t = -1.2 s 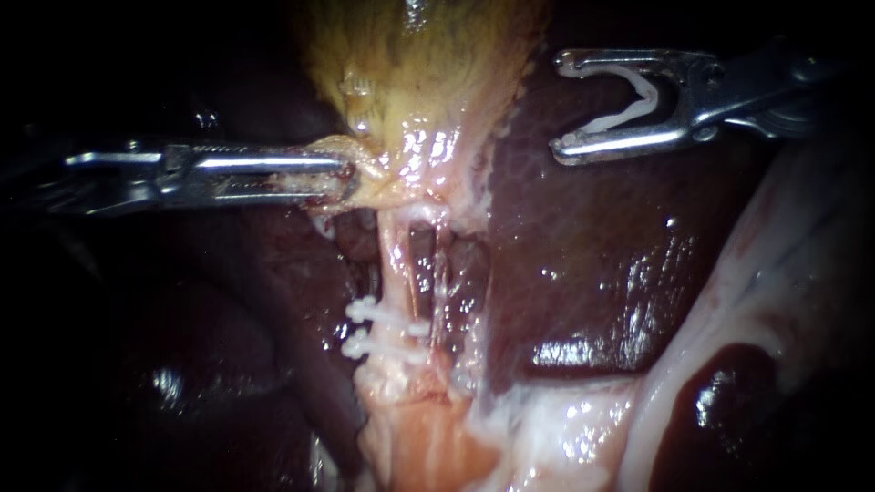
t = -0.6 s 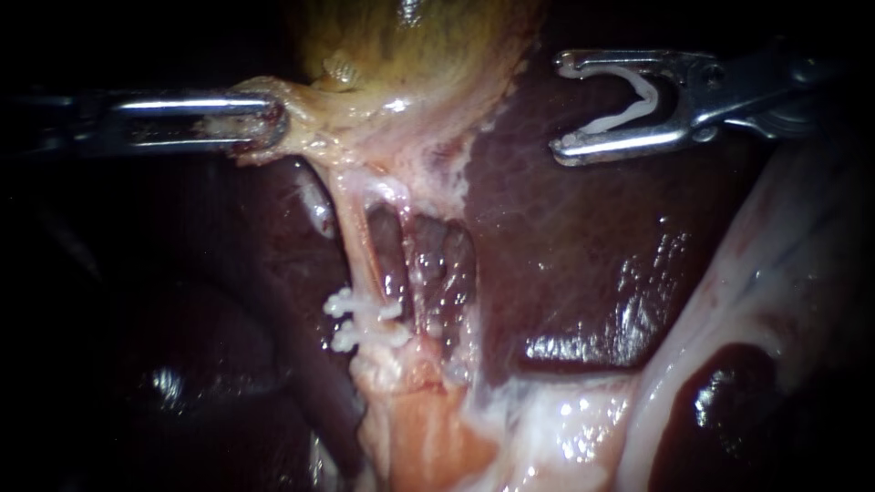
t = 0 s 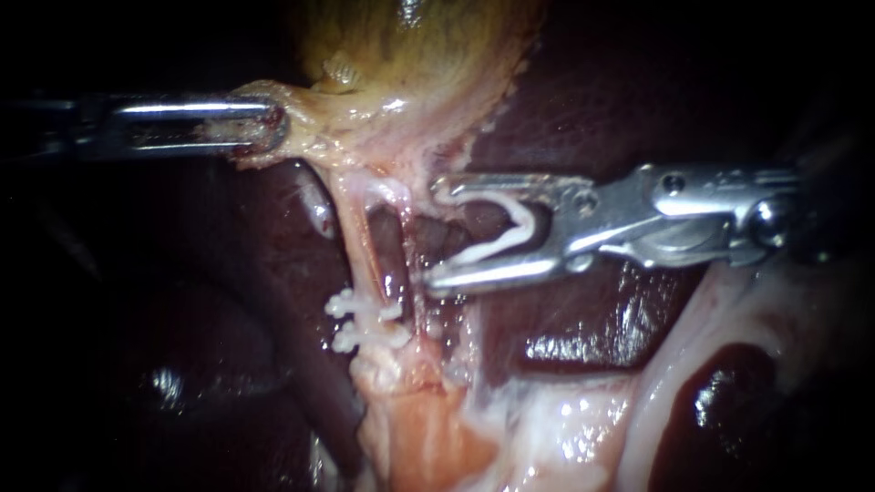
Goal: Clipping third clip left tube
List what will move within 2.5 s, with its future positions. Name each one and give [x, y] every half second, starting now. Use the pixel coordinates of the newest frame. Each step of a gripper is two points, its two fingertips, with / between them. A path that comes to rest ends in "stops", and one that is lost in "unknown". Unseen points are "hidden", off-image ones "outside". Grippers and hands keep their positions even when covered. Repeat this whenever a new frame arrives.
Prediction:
white surgical clip: [492, 231] [440, 244] [388, 256] [336, 269] [331, 254] [335, 248]
right gripper: [433, 189]/[424, 284] [386, 204]/[376, 294] [340, 219]/[327, 303] [293, 234]/[279, 313] [279, 218]/[264, 299] [280, 224]/[267, 283]

